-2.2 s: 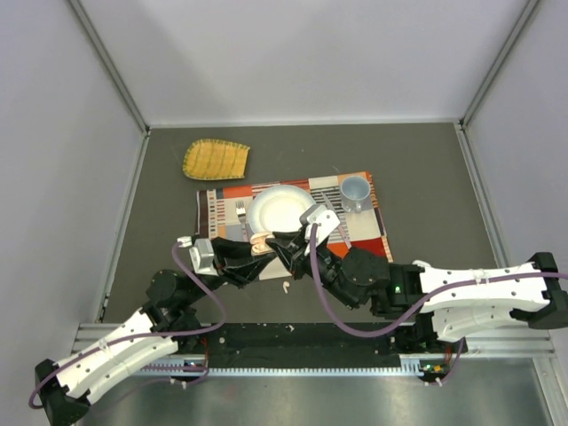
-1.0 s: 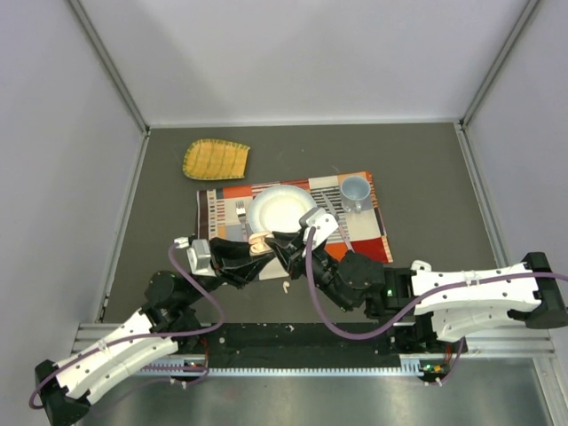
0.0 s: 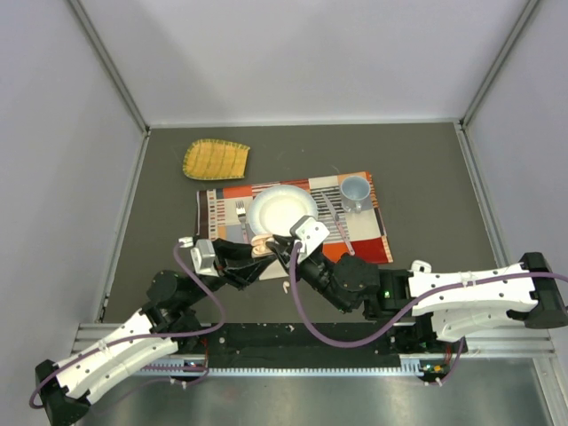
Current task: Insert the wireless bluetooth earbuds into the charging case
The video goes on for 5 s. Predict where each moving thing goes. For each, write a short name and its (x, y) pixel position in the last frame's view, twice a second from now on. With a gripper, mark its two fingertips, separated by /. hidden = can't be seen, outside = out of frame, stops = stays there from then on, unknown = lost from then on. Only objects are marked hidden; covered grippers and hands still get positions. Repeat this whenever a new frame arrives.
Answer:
robot's right gripper: (270, 240)/(272, 238) (271, 243)/(273, 240) (272, 244)/(273, 242) (262, 249)/(288, 228) (304, 223)/(332, 205) (281, 244)/(289, 237) (275, 247)/(280, 241) (272, 248)/(278, 242) (274, 243)/(279, 238) (273, 242)/(279, 237) (270, 246)/(276, 240)

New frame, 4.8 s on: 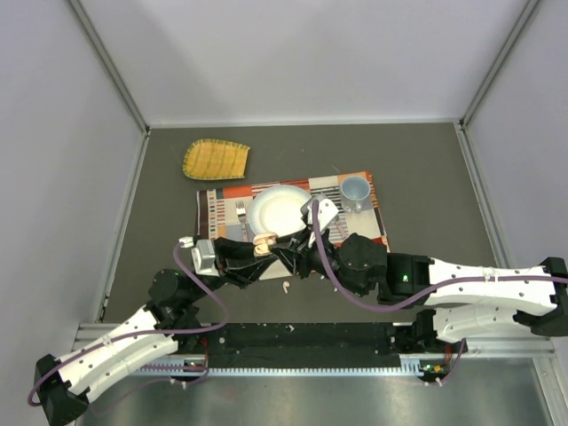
pink charging case: (265, 244) (264, 243) (264, 243) (267, 248) (268, 248) (268, 249) (266, 248) (261, 245) (256, 242) (239, 238) (236, 239)
pink earbud: (272, 244) (272, 241) (273, 242) (275, 247) (275, 249) (275, 250) (273, 250) (268, 246) (263, 243) (246, 238) (242, 240)
robot's left gripper: (276, 244)/(279, 253) (274, 242)/(278, 251) (274, 243)/(278, 252) (279, 249)/(282, 258) (278, 248)/(281, 258) (278, 248)/(281, 257) (277, 248)/(280, 257) (276, 246)/(279, 255) (266, 241)/(271, 249) (238, 231)/(245, 238) (240, 238)/(247, 244)
robot's right gripper: (270, 245)/(276, 240) (275, 245)/(284, 236) (277, 240)/(285, 232) (269, 247)/(281, 235) (274, 247)/(281, 241) (275, 250)/(280, 242) (268, 257)/(284, 235) (298, 220)/(324, 204) (307, 219)/(332, 218) (295, 259)/(318, 261) (288, 270)/(306, 273)

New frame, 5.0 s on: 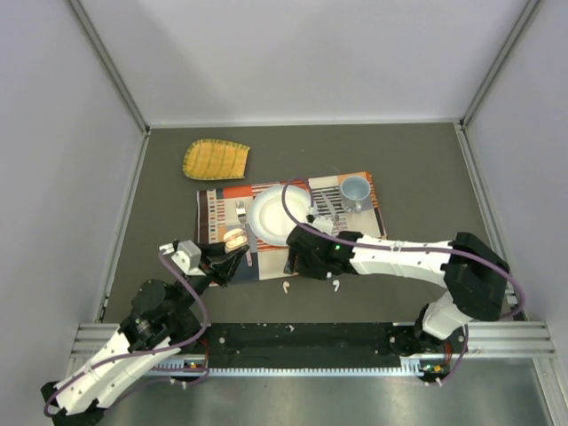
robot's right gripper: (287, 271)/(305, 274) (285, 278)/(299, 281) (282, 280)/(294, 282) (282, 281)/(292, 283) (283, 282)/(291, 283) (284, 282)/(290, 283) (285, 282)/(289, 283) (287, 280)/(291, 280) (295, 279)/(299, 279) stops

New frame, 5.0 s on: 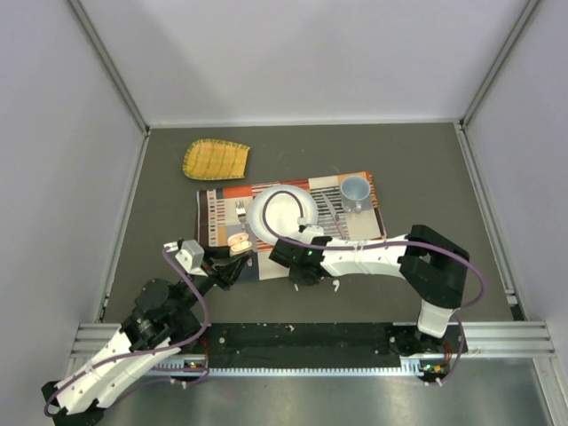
pink charging case: (240, 244) (240, 242) (241, 236) (258, 233) (263, 236) (265, 238) (267, 241) (267, 240) (266, 239) (266, 237) (264, 235)
pink earbud: (246, 245) (247, 243) (247, 236) (264, 234) hidden hidden hidden hidden hidden hidden hidden
pink earbud: (296, 285) hidden (310, 222) (295, 222) (273, 235) (263, 241) stops
robot's left gripper: (246, 245)/(252, 250) (247, 243)/(253, 249) (251, 234)/(257, 240) (267, 234)/(272, 241) (274, 236)/(278, 244) (276, 238)/(280, 247) (278, 240)/(282, 248) (277, 239)/(281, 247) (276, 237)/(280, 245) (275, 235)/(280, 243) (273, 233)/(278, 241)
robot's right gripper: (297, 280)/(300, 280) (309, 248)/(312, 249) (316, 211)/(319, 211) (299, 214)/(300, 213) (271, 233)/(272, 231) (265, 236)/(267, 234) stops

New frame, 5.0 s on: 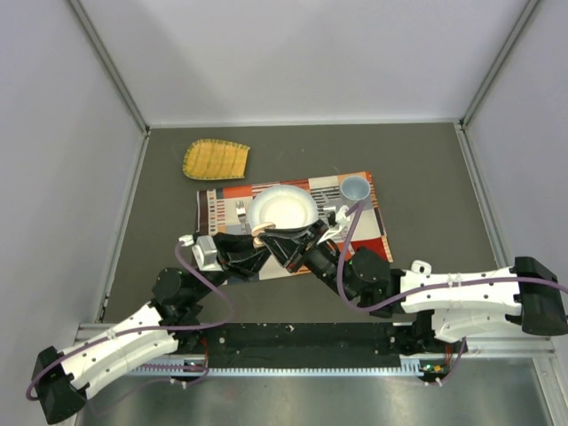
pink charging case: (264, 235) (263, 234) (262, 233) (259, 233) (260, 234) (264, 240) (271, 246) (287, 257) (288, 257) (282, 254) (277, 279)
pink earbud: hidden hidden hidden (264, 233) (267, 236) (271, 242) (277, 250) (292, 261) hidden hidden hidden
pink earbud: (258, 241) (257, 240) (256, 240) (254, 237) (255, 240) (259, 245) (265, 251) (281, 259) hidden hidden hidden
robot's left gripper: (273, 233)/(278, 241) (273, 232)/(277, 240) (272, 232)/(276, 240) (269, 231)/(273, 239) (270, 234)/(274, 242) (273, 241)/(277, 249) (280, 248)/(283, 257) (296, 260)/(297, 270) (296, 259)/(298, 268) (288, 246)/(292, 252) (279, 286)/(282, 285)
robot's right gripper: (262, 233)/(264, 232) (259, 235)/(264, 231) (259, 237)/(265, 232) (268, 234)/(278, 226) (294, 219)/(316, 216) (306, 211)/(331, 216) (328, 218)/(349, 224) (293, 226)/(317, 229) (283, 246)/(307, 245) (312, 235)/(338, 240) (324, 238)/(351, 246)

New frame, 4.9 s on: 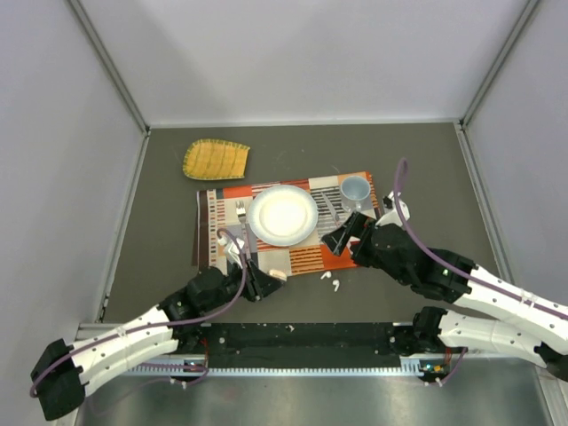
pink charging case: (277, 277) (275, 287) (278, 288) stops
robot's left gripper: (281, 281)/(285, 282) (279, 293)/(284, 291) (284, 299)/(288, 298) (285, 299)/(291, 297) (278, 297)/(287, 293) (268, 299)/(279, 295) (261, 283)/(277, 281) (255, 266)/(277, 266) (248, 259)/(272, 260) (240, 258)/(265, 258) (238, 257)/(263, 258)
robot's right gripper: (324, 237)/(351, 246) (323, 239)/(350, 247) (323, 239)/(349, 248) (323, 240)/(350, 248) (324, 241)/(351, 249) (326, 241)/(353, 250) (347, 233)/(374, 246) (411, 226)/(433, 253) (421, 245)/(432, 277) (424, 251)/(430, 283) (423, 252)/(425, 279)

